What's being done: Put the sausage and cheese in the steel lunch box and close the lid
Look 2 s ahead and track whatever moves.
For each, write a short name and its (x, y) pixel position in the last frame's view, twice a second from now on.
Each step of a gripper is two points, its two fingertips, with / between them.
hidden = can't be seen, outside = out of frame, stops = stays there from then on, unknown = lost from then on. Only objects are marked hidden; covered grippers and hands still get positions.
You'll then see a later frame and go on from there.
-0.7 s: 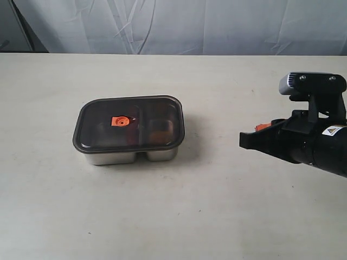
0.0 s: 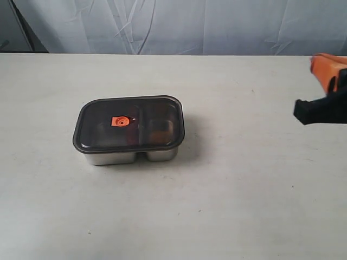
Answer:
robot's right gripper: (319, 61)/(319, 61) outside outside outside unknown

